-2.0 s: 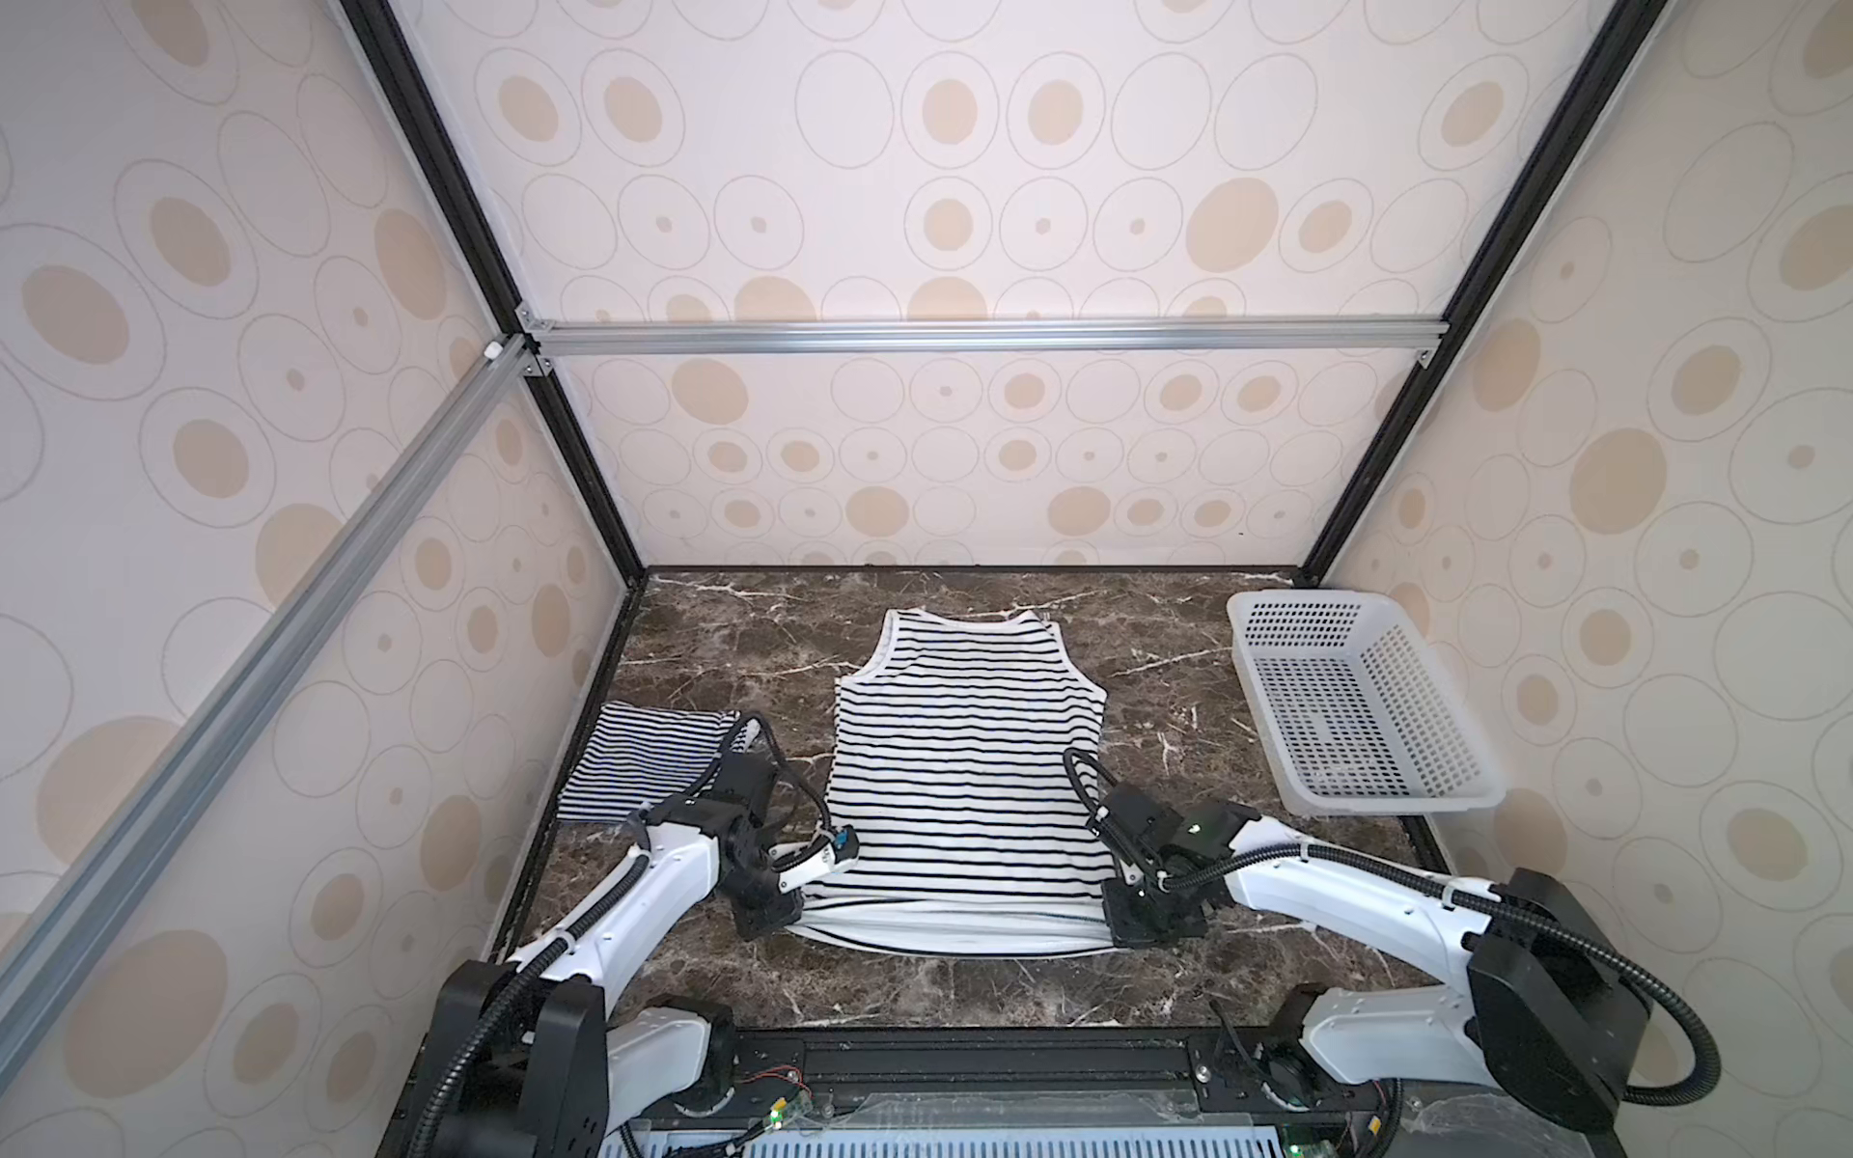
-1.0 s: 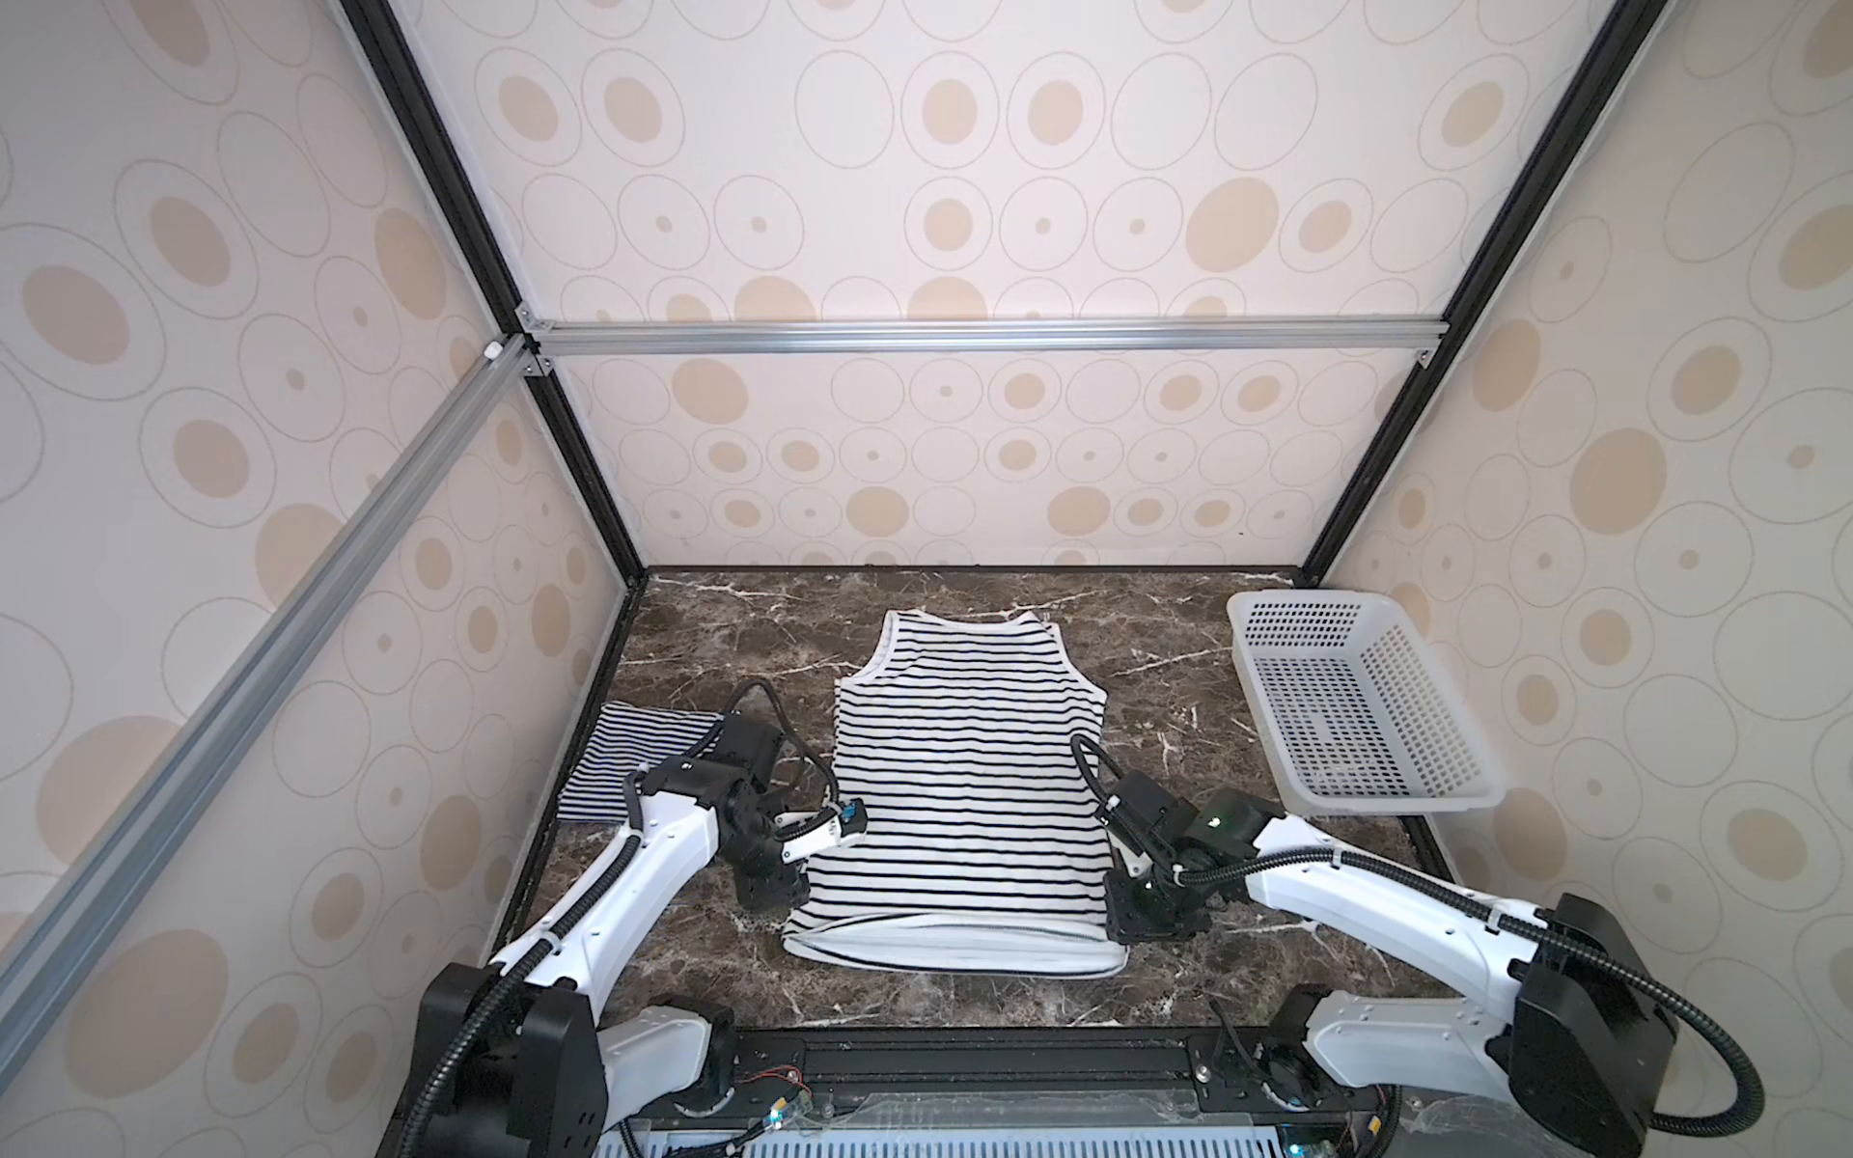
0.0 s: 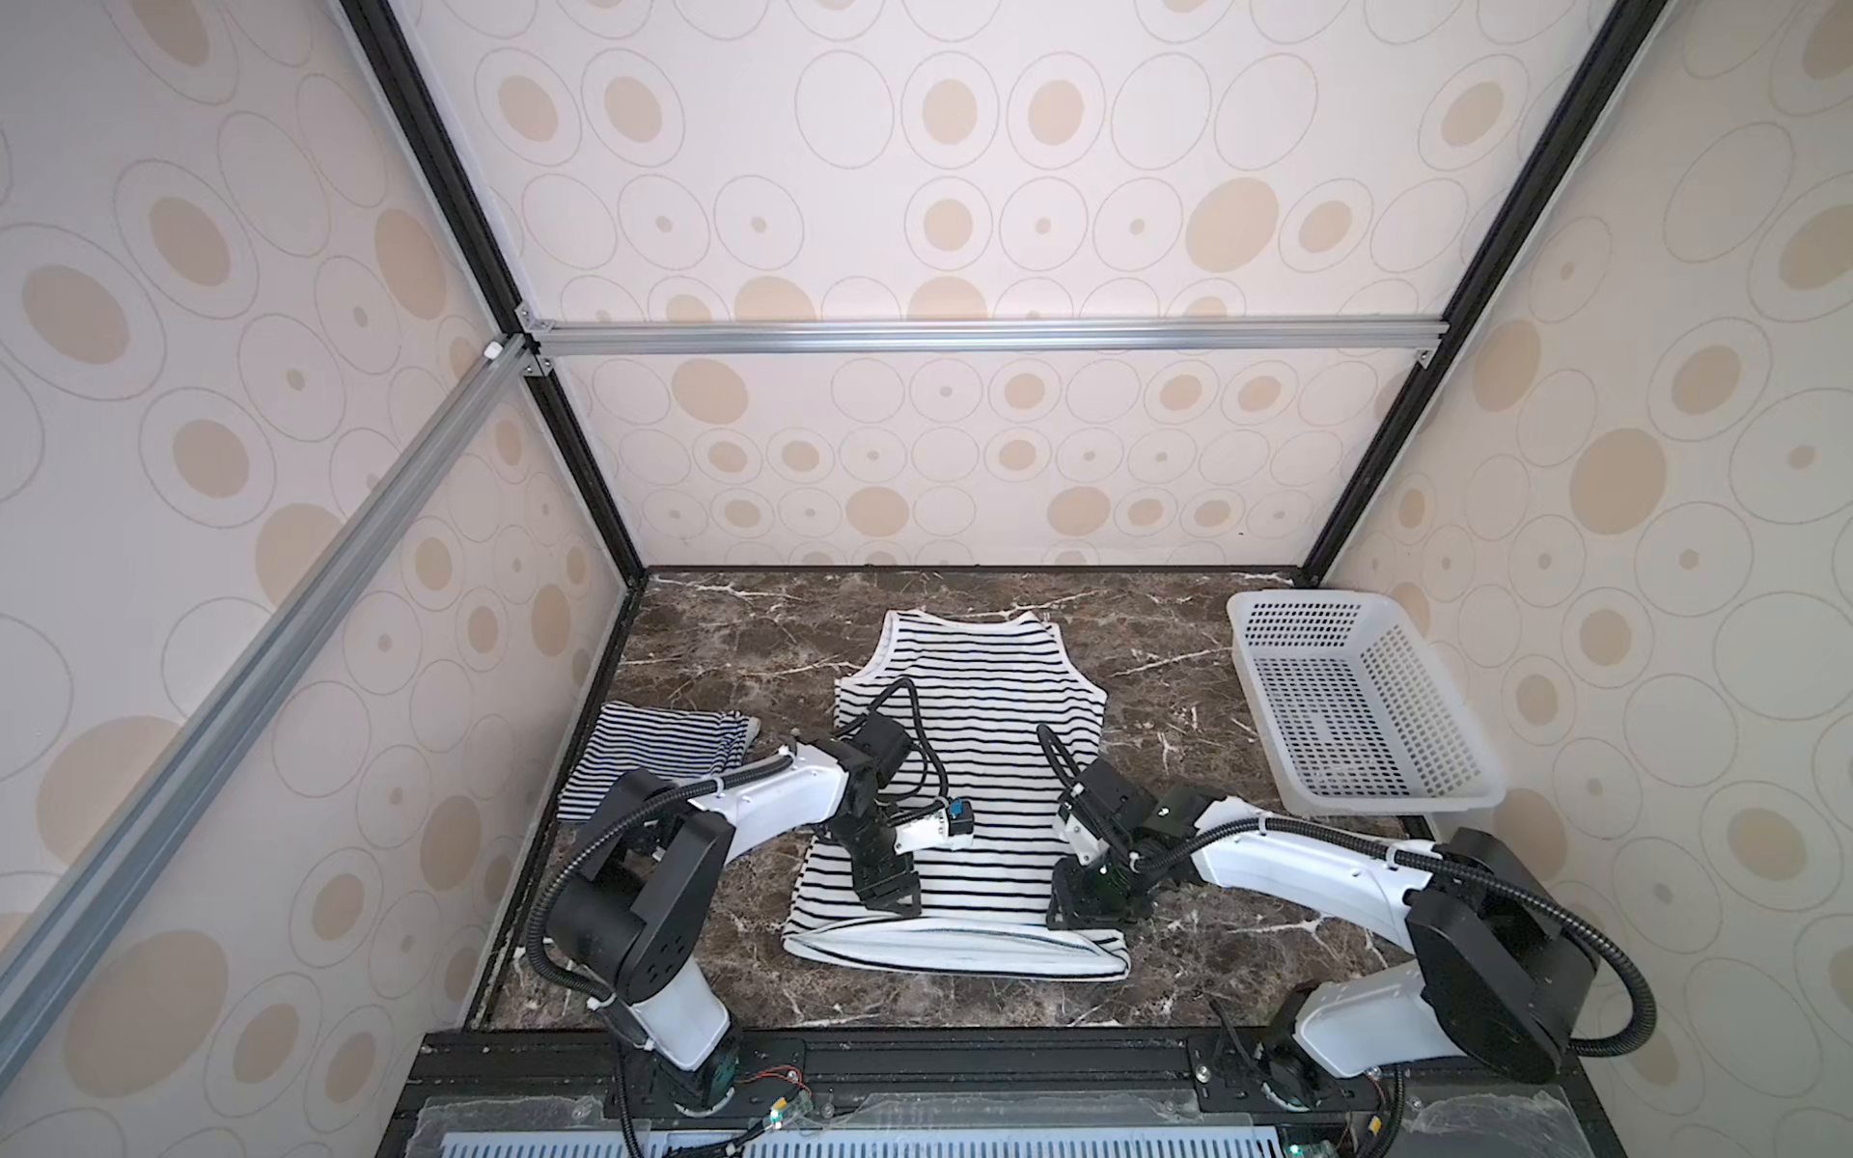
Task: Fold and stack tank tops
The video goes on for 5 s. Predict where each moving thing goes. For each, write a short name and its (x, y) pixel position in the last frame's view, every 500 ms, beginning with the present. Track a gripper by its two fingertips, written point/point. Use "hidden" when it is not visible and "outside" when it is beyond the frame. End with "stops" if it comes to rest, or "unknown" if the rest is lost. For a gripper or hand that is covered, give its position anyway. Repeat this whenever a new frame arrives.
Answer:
robot's left gripper: (912, 875)/(919, 912) (925, 891)/(931, 929) (926, 902)/(931, 940) (927, 911)/(932, 950) (928, 919)/(933, 957) (932, 876)/(943, 915) (934, 902)/(942, 947) (934, 916)/(940, 962) (930, 883)/(936, 932) (958, 747)/(975, 786) (992, 653)/(1012, 686)
robot's right gripper: (1052, 920)/(1077, 920) (1051, 929)/(1076, 929) (1053, 942)/(1077, 942) (1058, 961)/(1082, 960) (1064, 984)/(1087, 981) (1066, 986)/(1090, 984) (1064, 963)/(1089, 961) (1081, 954)/(1109, 953) (1102, 948)/(1130, 952) (1135, 905)/(1162, 914) (1131, 847)/(1157, 857)

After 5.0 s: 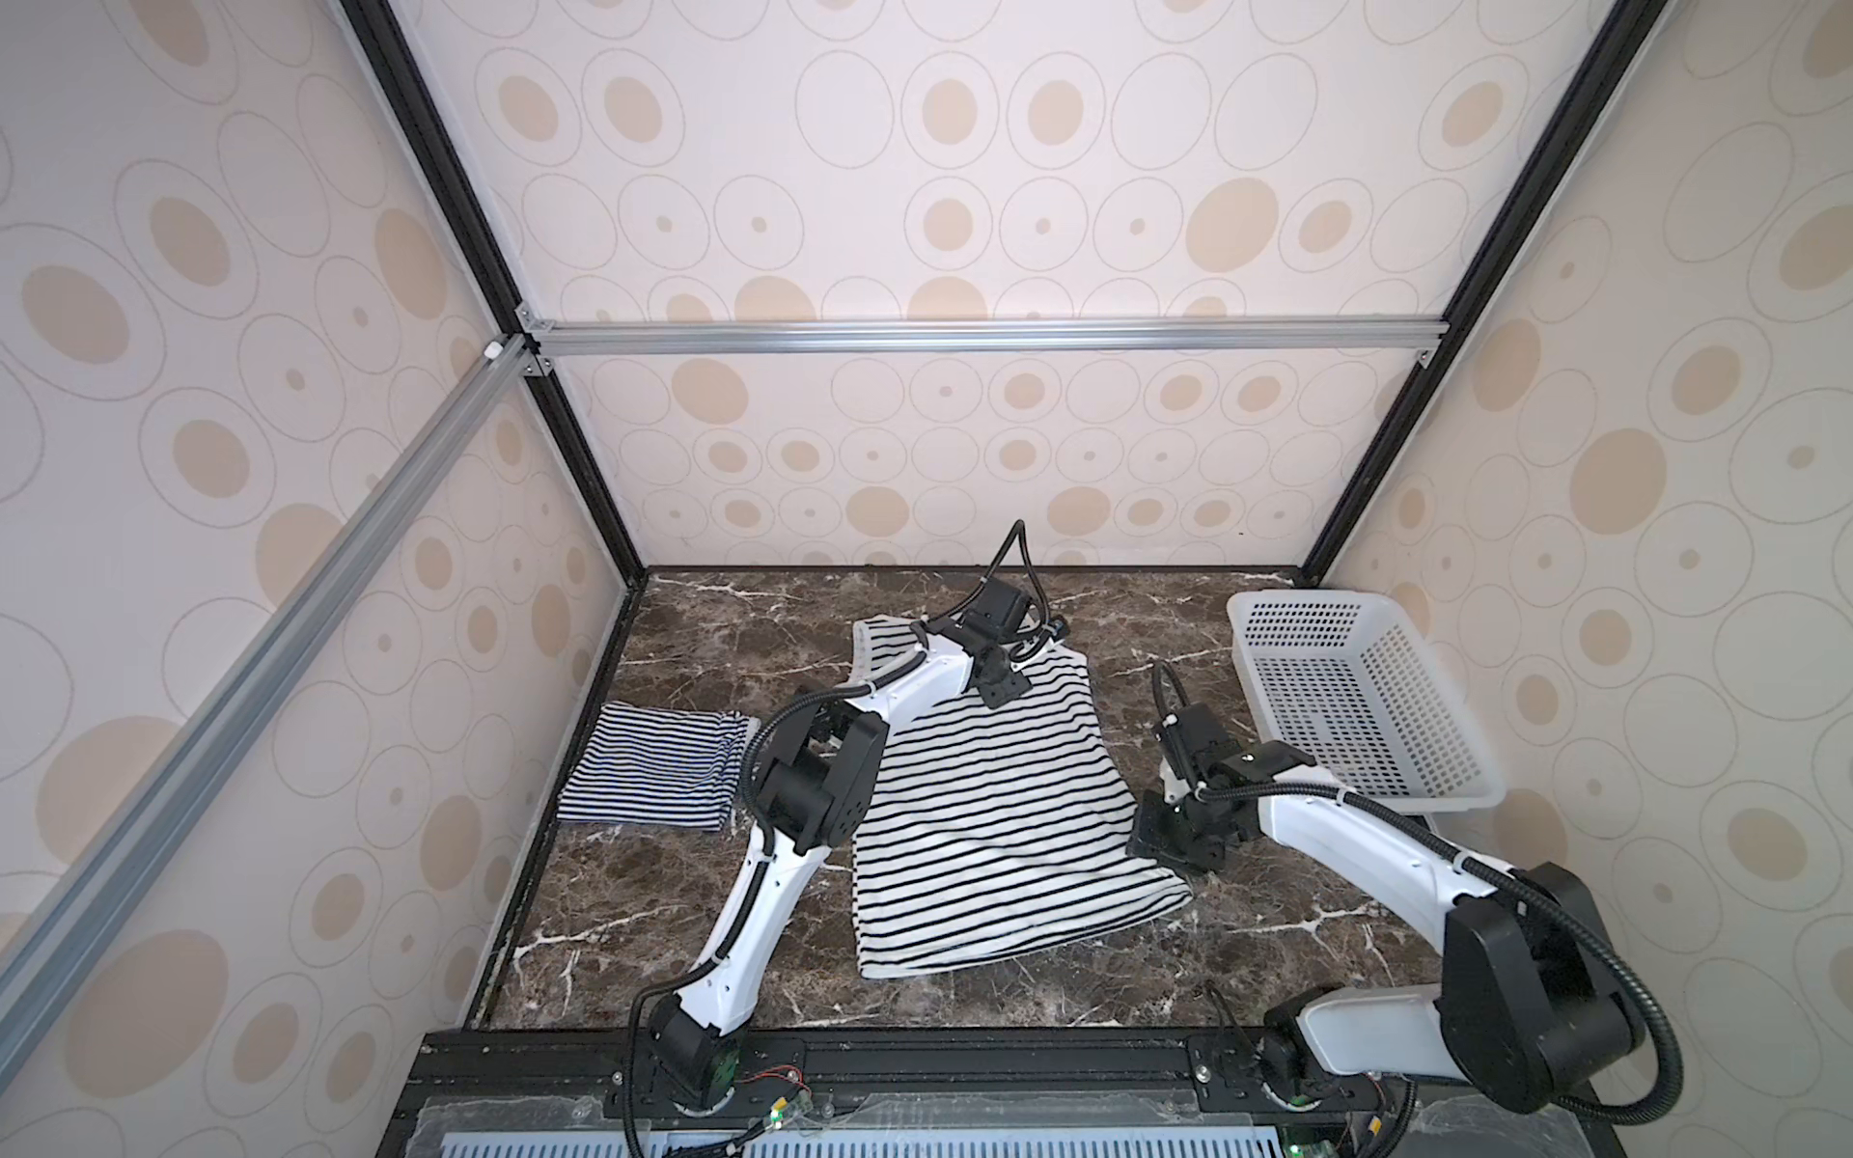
robot's left gripper: (992, 653)/(1012, 686) (967, 645)/(988, 676) (916, 648)/(941, 676) (886, 687)/(915, 714) (878, 685)/(908, 713) (872, 677)/(901, 705) (853, 665)/(882, 691) (840, 685)/(870, 712) (847, 670)/(877, 696) (847, 667)/(876, 693) (832, 695)/(862, 722)
robot's right gripper: (1131, 847)/(1157, 857) (1101, 894)/(1128, 902) (1117, 841)/(1143, 852) (1126, 756)/(1149, 767) (1118, 758)/(1142, 768) (1065, 858)/(1093, 862) (1092, 884)/(1121, 887) (1112, 855)/(1141, 861) (1049, 890)/(1078, 894) (1068, 892)/(1096, 897) (1099, 882)/(1128, 888)

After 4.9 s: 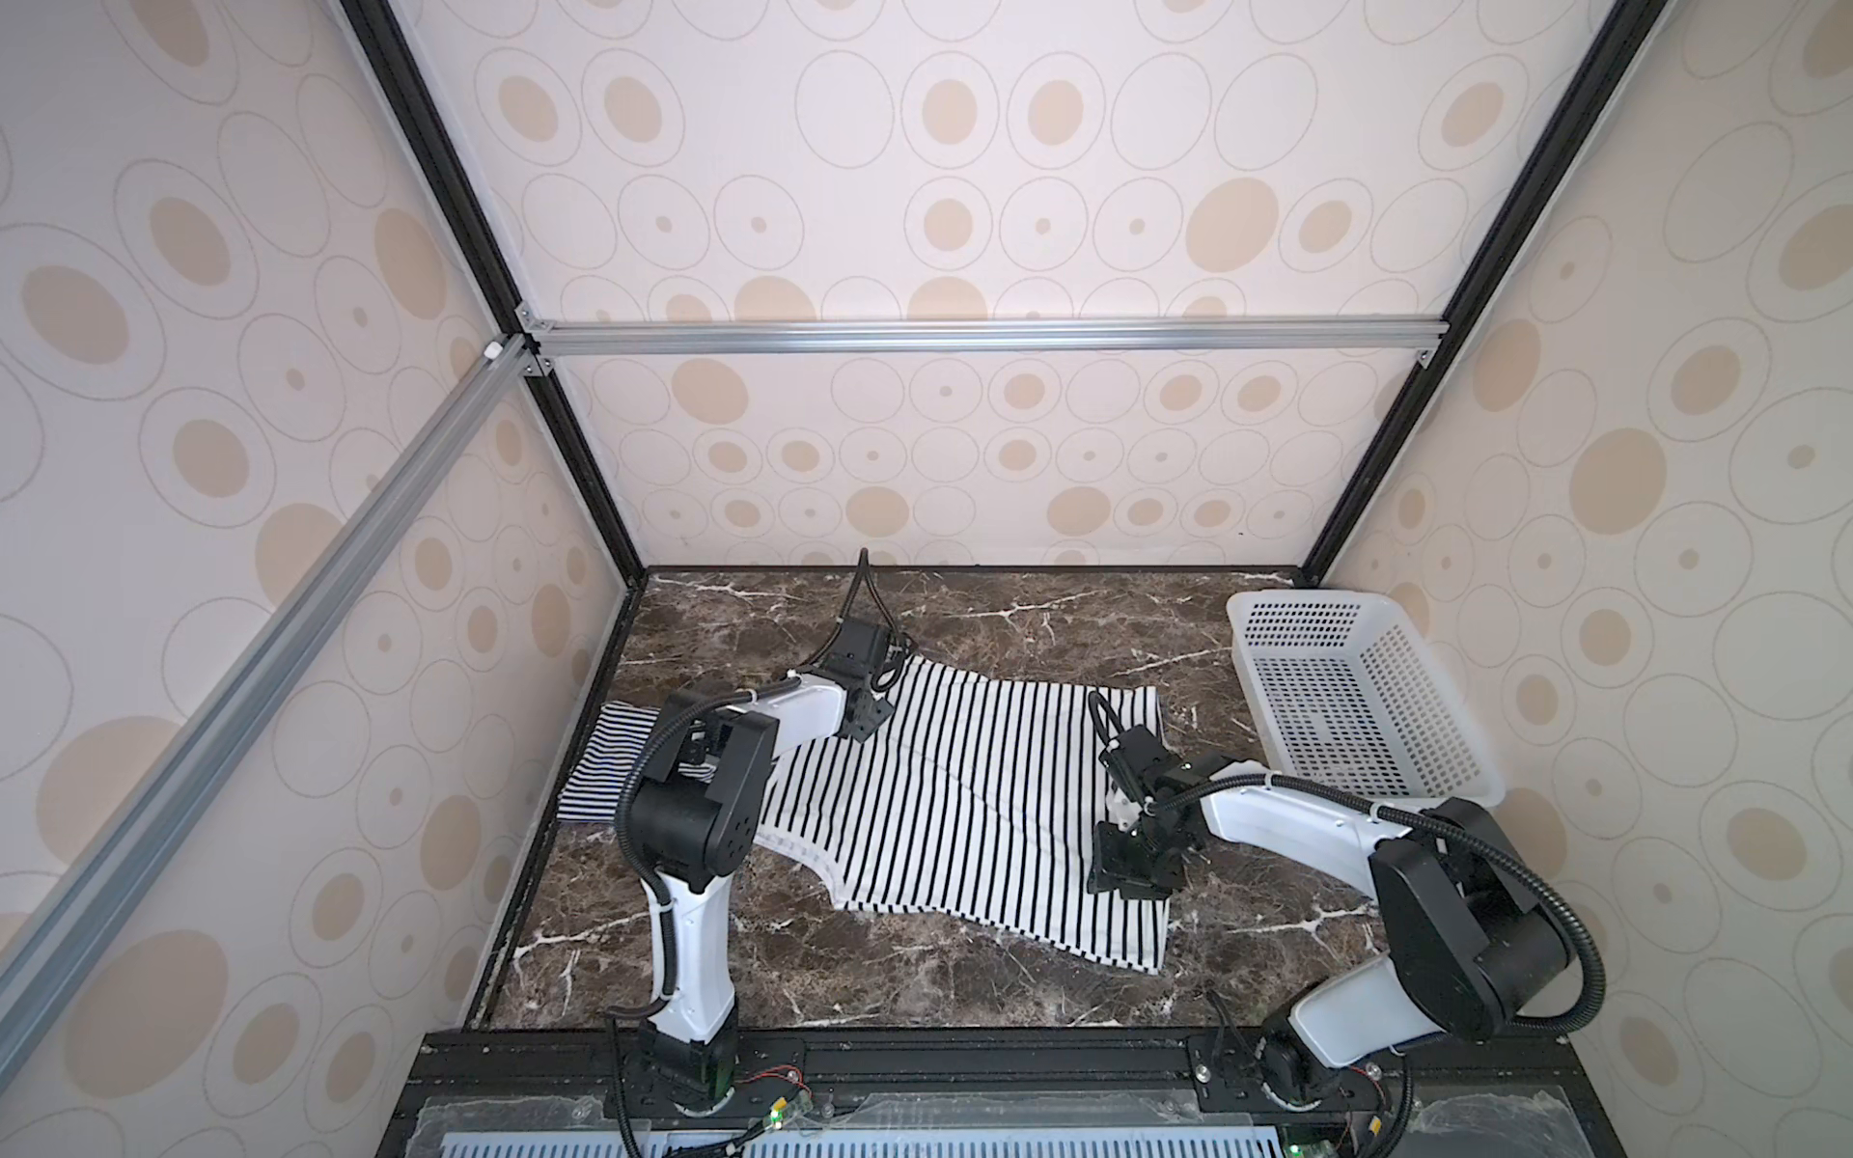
robot's left gripper: (837, 686)/(867, 712) (818, 717)/(850, 744) (825, 713)/(857, 738) (817, 701)/(852, 727) (741, 694)/(779, 714) (744, 694)/(781, 715) (733, 684)/(769, 705) (754, 662)/(797, 684) (824, 763)/(861, 799) (853, 834)/(878, 878) (864, 854)/(884, 898)
robot's right gripper: (1094, 885)/(1123, 891) (1097, 875)/(1126, 880) (1093, 868)/(1121, 873) (1090, 845)/(1119, 850) (1088, 841)/(1117, 846) (1088, 842)/(1116, 847) (1089, 844)/(1118, 849) (1121, 862)/(1151, 870) (1175, 901)/(1208, 912) (1181, 943)/(1214, 955) (1145, 938)/(1176, 951)

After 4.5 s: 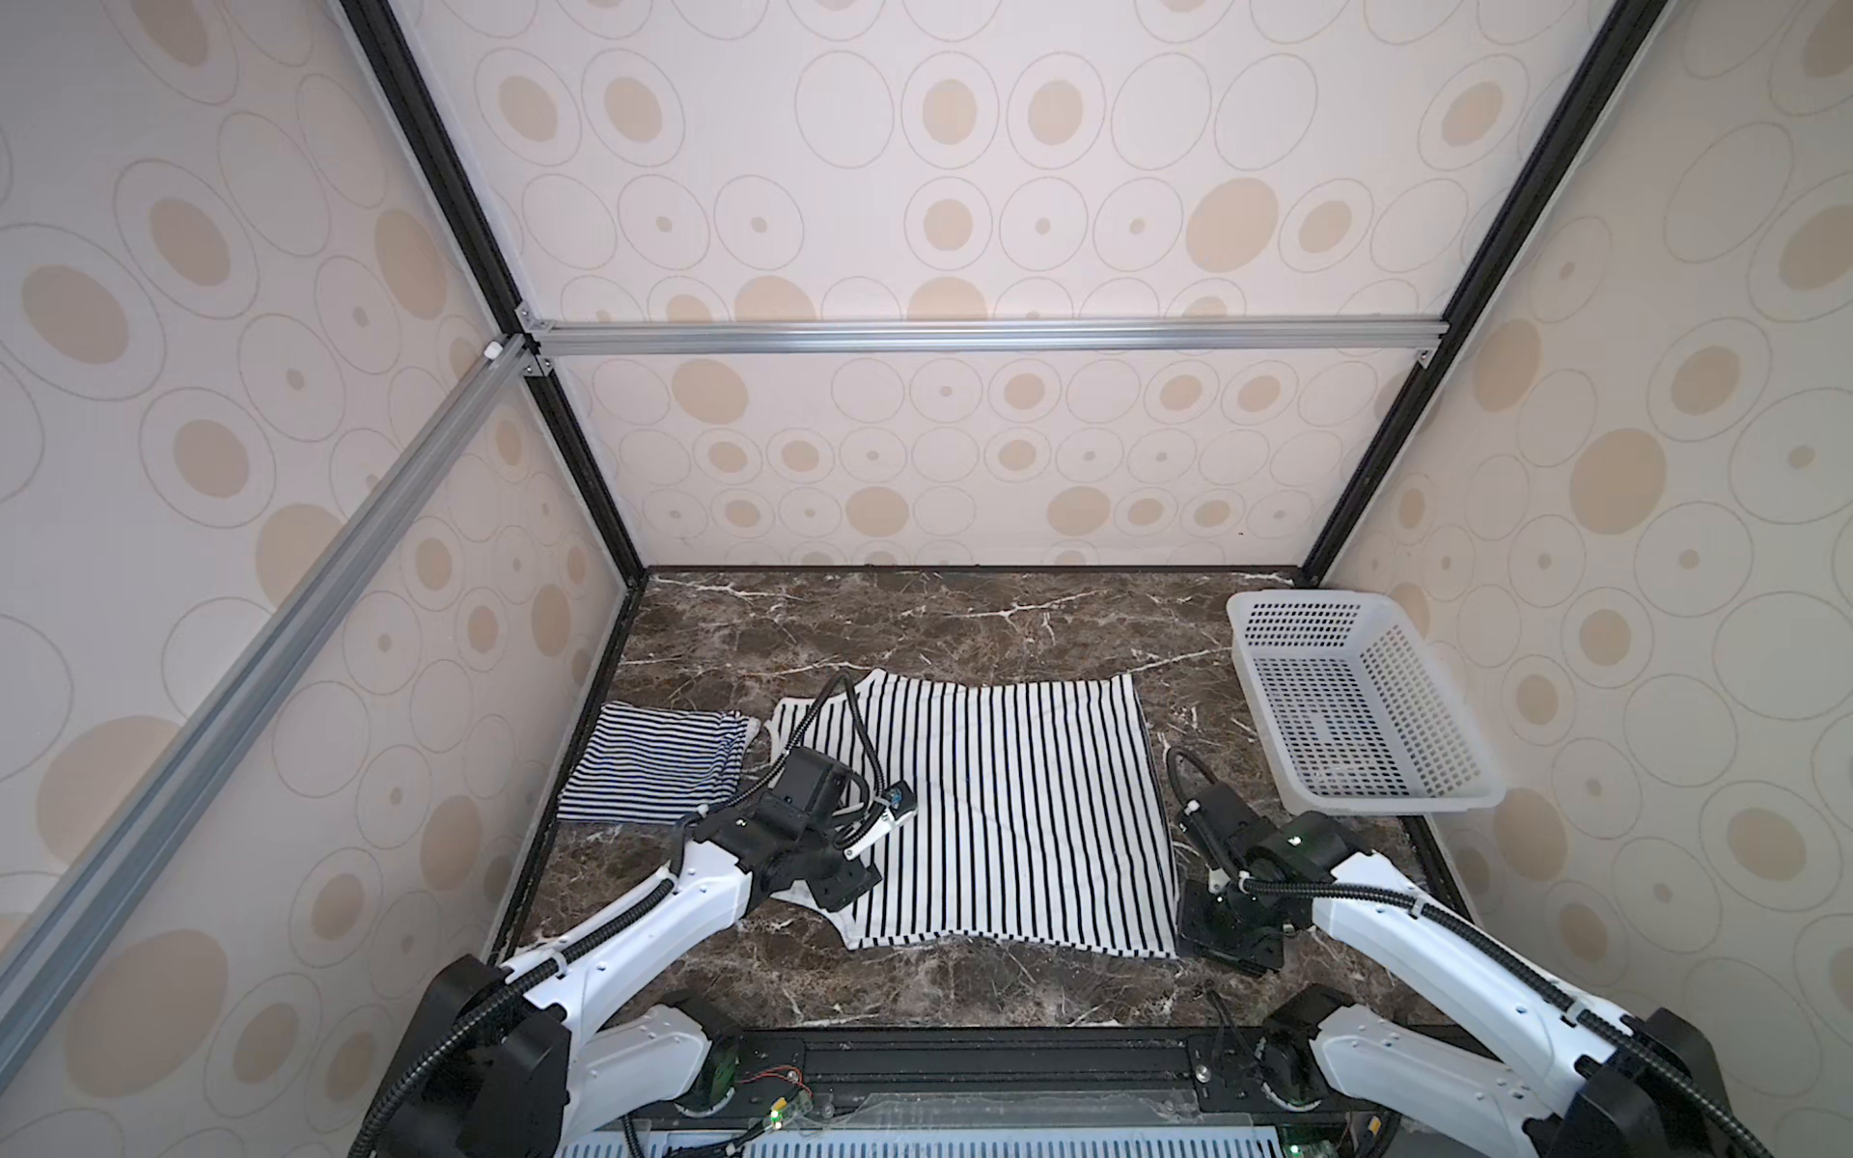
robot's left gripper: (853, 834)/(878, 878) (864, 854)/(884, 898) (866, 857)/(885, 902) (864, 859)/(883, 905) (864, 860)/(883, 906) (867, 880)/(880, 929) (869, 905)/(875, 951) (863, 915)/(867, 945) (863, 913)/(868, 955) (864, 922)/(867, 956) (863, 937)/(864, 964)
robot's right gripper: (1181, 943)/(1214, 955) (1145, 938)/(1176, 951) (1155, 940)/(1186, 953) (1162, 943)/(1184, 951) (1166, 948)/(1175, 951) (1158, 929)/(1158, 929) (1138, 894)/(1138, 894) stops

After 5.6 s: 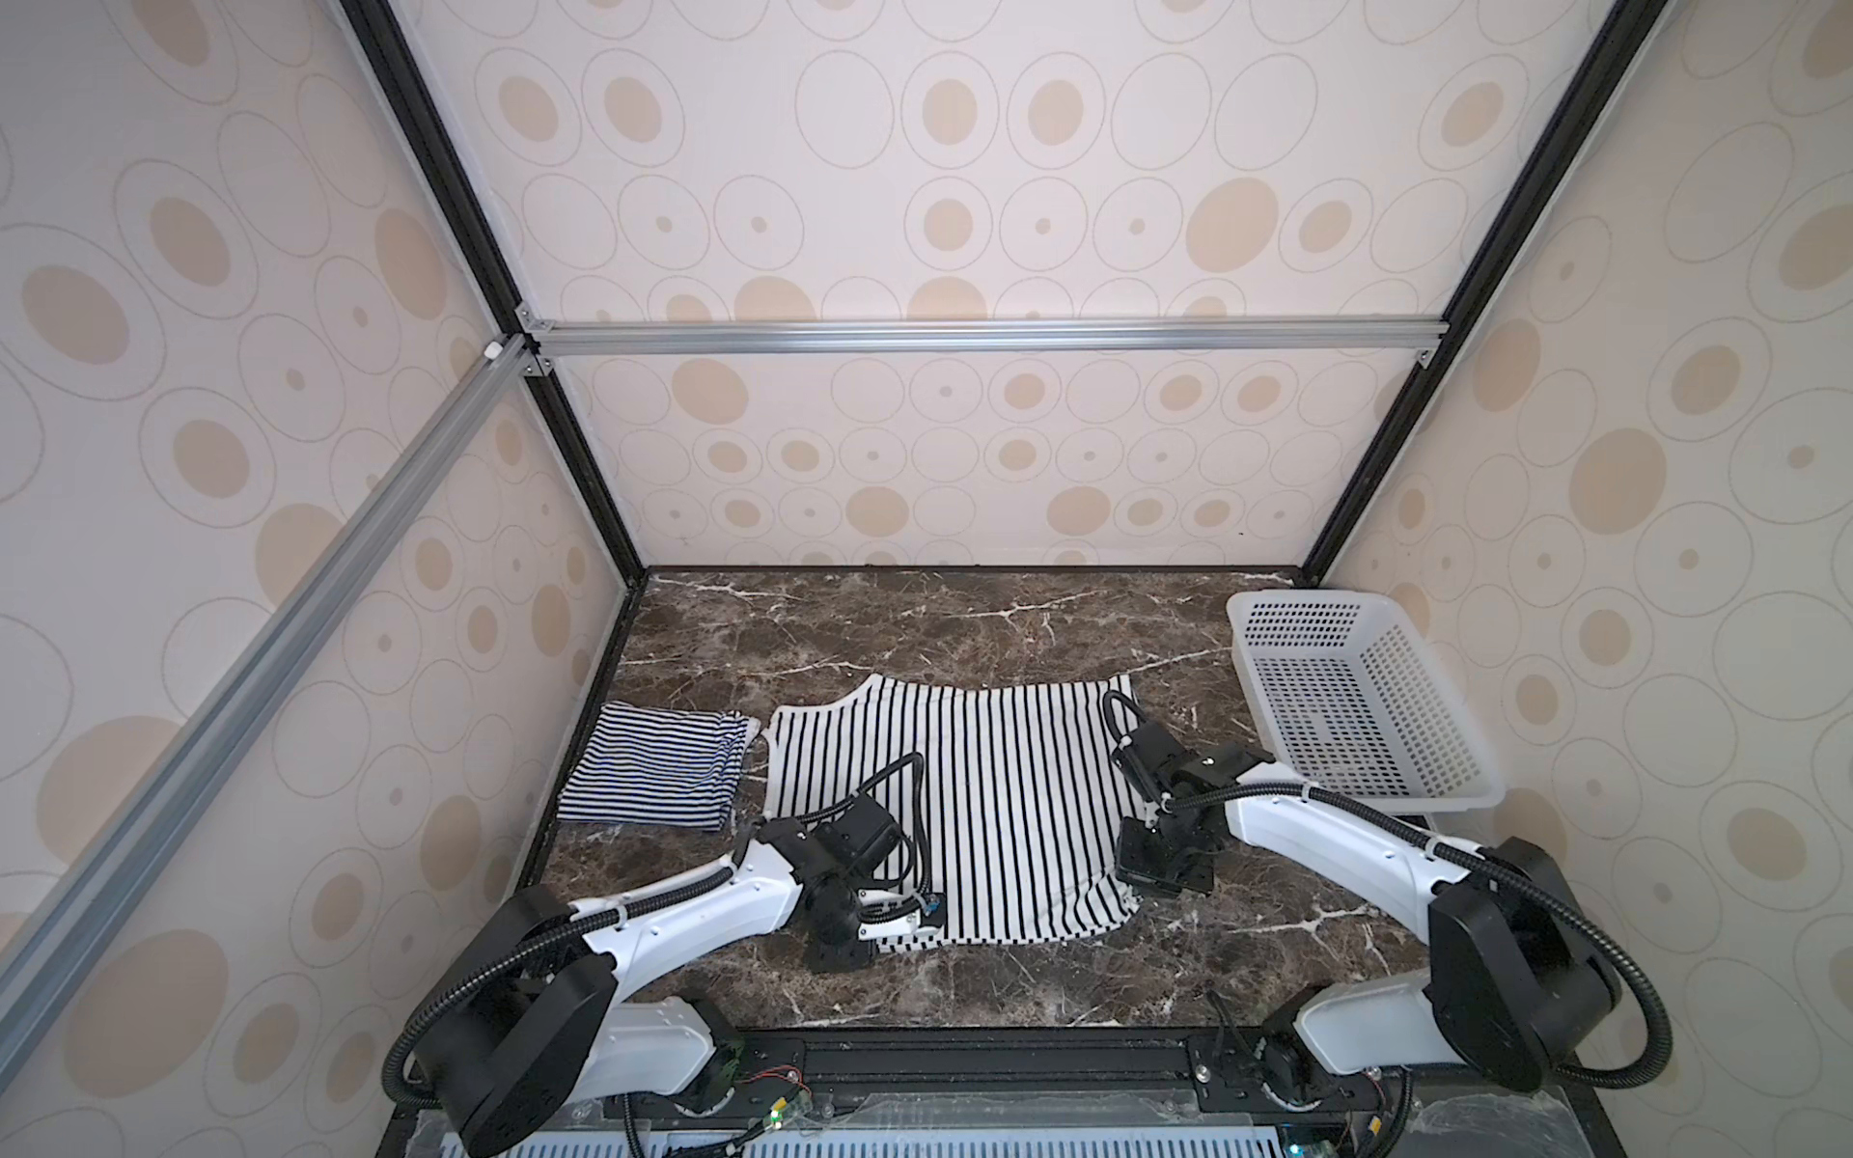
robot's left gripper: (865, 950)/(865, 951) (871, 927)/(871, 928) (878, 873)/(878, 873) (873, 848)/(873, 849) (876, 825)/(876, 827) (879, 817)/(879, 819) (877, 808)/(878, 814) (867, 772)/(876, 791) (822, 850)/(825, 856) (781, 873)/(783, 879) (775, 854)/(778, 861)
robot's right gripper: (1140, 886)/(1140, 886) (1152, 865)/(1152, 865) (1169, 861)/(1169, 861) (1179, 861)/(1179, 861) (1179, 841)/(1179, 841) (1177, 833)/(1177, 833) (1165, 809)/(1178, 813) (1167, 795)/(1187, 802) (1139, 822)/(1153, 826) stops

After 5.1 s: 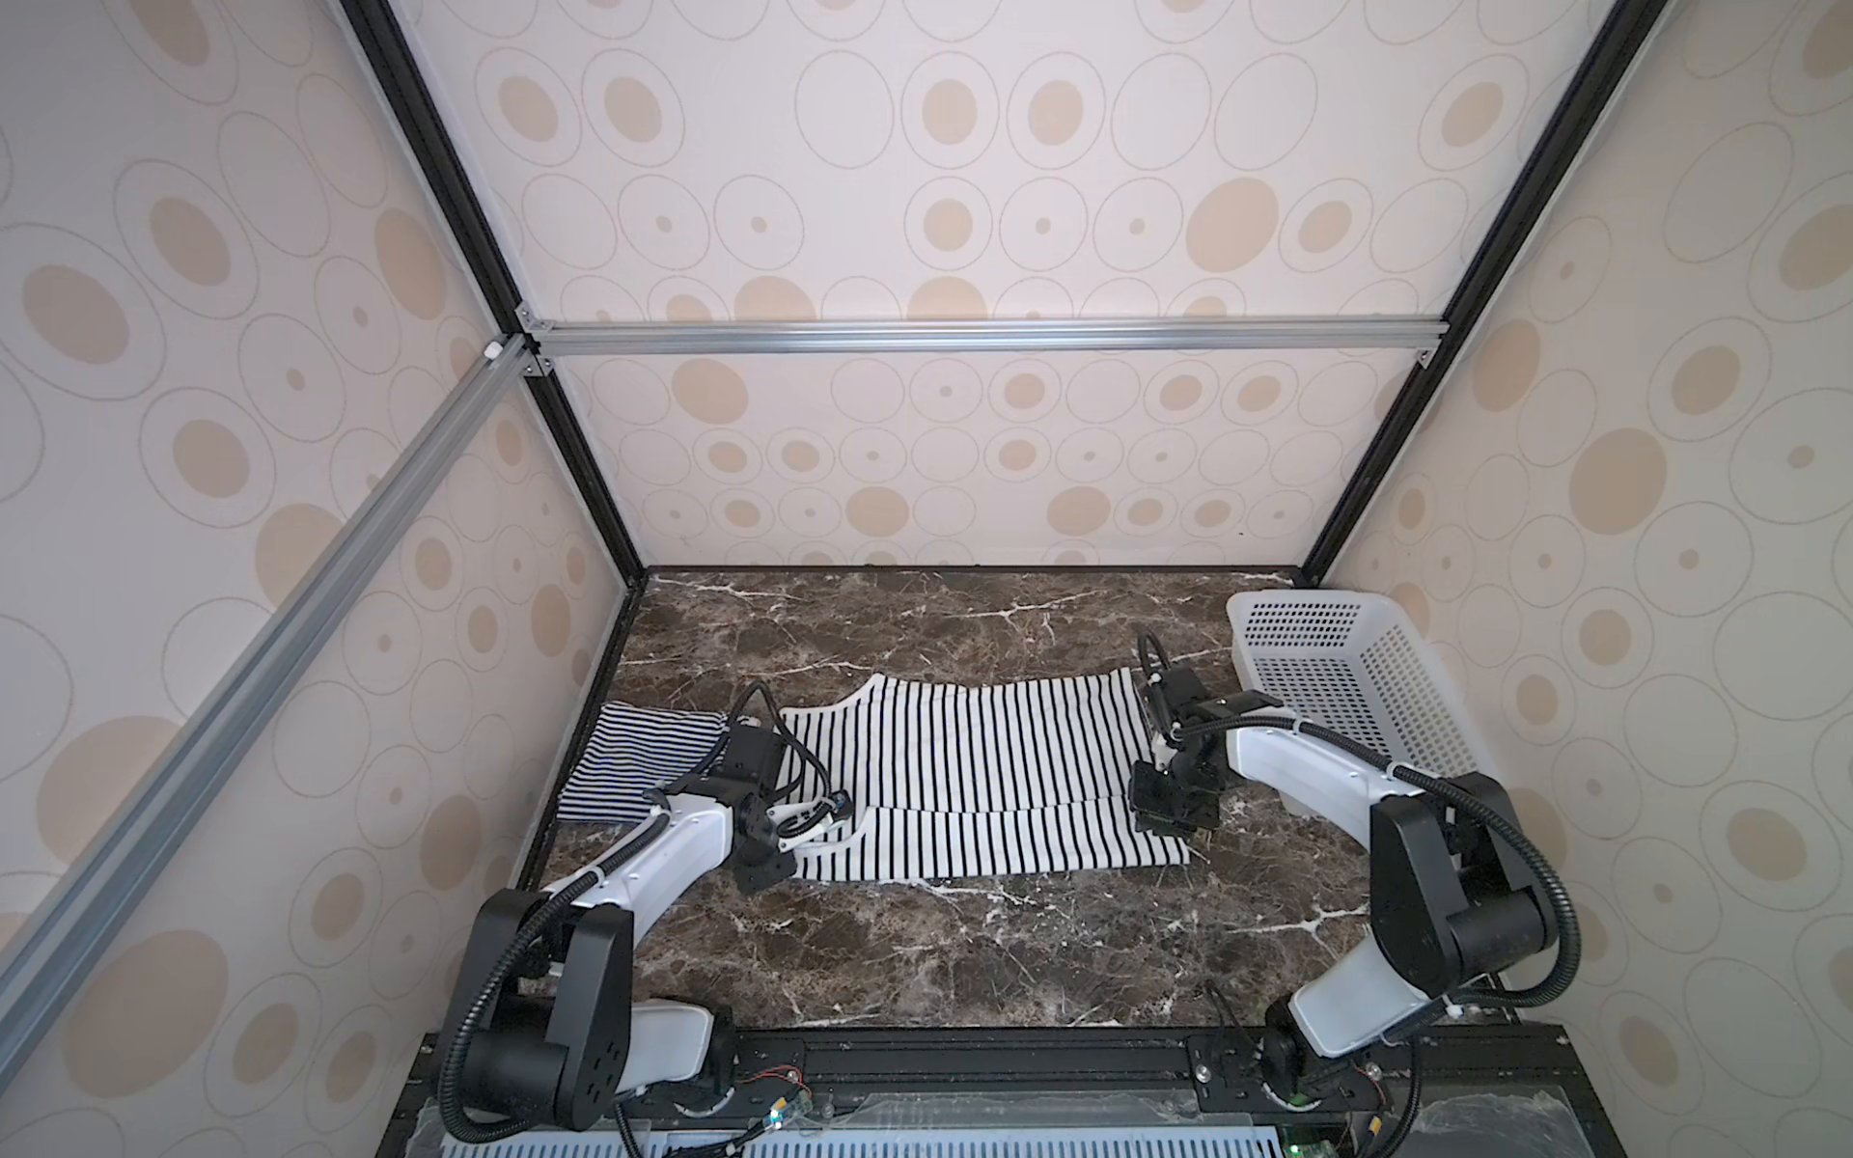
robot's left gripper: (774, 854)/(777, 861) (762, 858)/(766, 867) (758, 867)/(762, 877) (749, 891)/(753, 905) (784, 779)/(797, 807) (832, 684)/(853, 703) (848, 685)/(870, 700) (853, 690)/(875, 704) (859, 674)/(882, 687) (864, 693)/(884, 705) (881, 703)/(881, 704)
robot's right gripper: (1139, 824)/(1153, 827) (1145, 840)/(1159, 844) (1155, 864)/(1168, 868) (1156, 879)/(1175, 885) (1113, 750)/(1153, 761) (1107, 692)/(1141, 705) (1112, 696)/(1137, 706) stops

